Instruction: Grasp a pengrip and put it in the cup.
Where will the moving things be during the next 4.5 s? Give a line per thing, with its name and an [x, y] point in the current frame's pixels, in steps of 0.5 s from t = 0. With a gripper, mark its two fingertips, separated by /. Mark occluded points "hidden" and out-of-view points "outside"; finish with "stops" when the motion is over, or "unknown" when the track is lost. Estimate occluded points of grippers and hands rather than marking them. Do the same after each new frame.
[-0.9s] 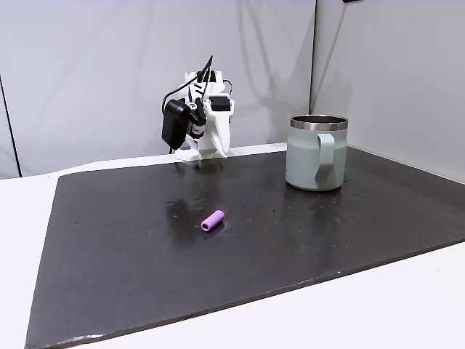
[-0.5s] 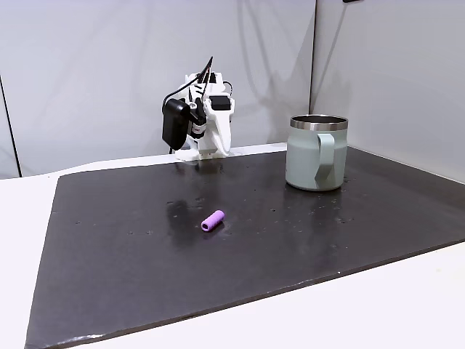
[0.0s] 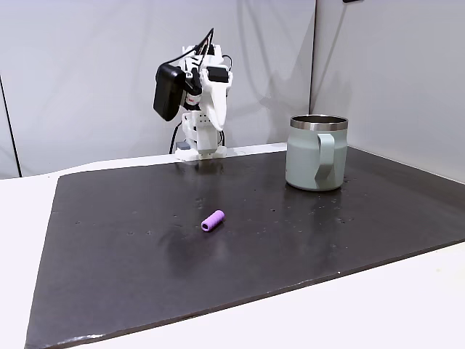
purple pen grip: [213, 221] [213, 221] [213, 221] [213, 221] [213, 221] [209, 220] [217, 188] [253, 123] [301, 91] [319, 88]
white robot gripper: [219, 131]/[222, 126] [216, 127]/[225, 118] [201, 160]/[223, 155] [194, 199]/[222, 198] [198, 220]/[223, 220] [202, 221]/[216, 222] [212, 189]/[221, 190] [248, 123]/[256, 124] [295, 91]/[304, 91] [314, 89]/[322, 88]

